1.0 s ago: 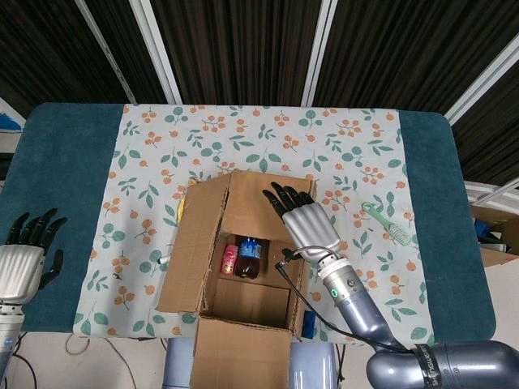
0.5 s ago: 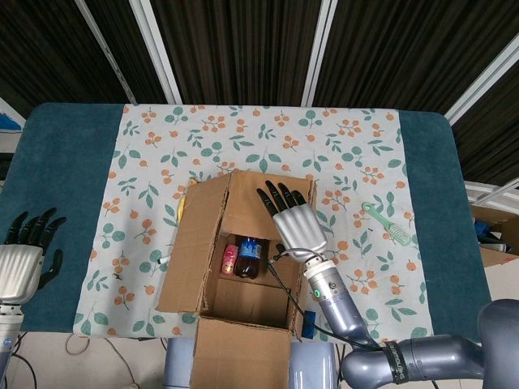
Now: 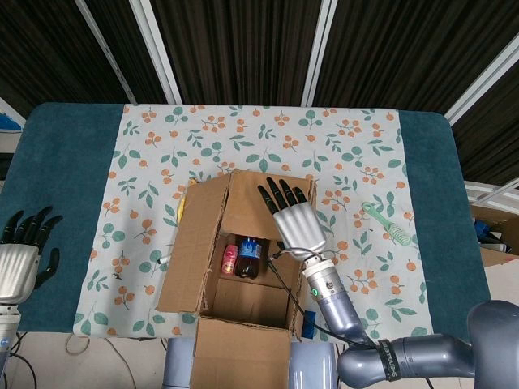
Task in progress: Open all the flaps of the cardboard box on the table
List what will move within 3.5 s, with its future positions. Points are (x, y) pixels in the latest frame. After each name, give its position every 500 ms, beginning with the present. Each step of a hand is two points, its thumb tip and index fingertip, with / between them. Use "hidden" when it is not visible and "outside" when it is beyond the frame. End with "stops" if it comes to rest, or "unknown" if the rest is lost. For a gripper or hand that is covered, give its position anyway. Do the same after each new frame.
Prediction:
brown cardboard box: (240, 274) (240, 270) (241, 265) (243, 255) (243, 250) (241, 268) stops
left robot hand: (55, 249)/(62, 217) (55, 249)/(62, 217) (52, 247)/(57, 215) (48, 245)/(53, 213) (45, 244)/(49, 211) (43, 243)/(47, 211) (46, 249)/(50, 215) (38, 254)/(43, 220)
right robot hand: (278, 241)/(259, 186) (286, 227)/(269, 168) (298, 188)/(289, 128) (311, 154)/(310, 95) (313, 146)/(312, 89) (327, 162)/(326, 106) (400, 202)/(406, 139) (457, 261)/(472, 199)

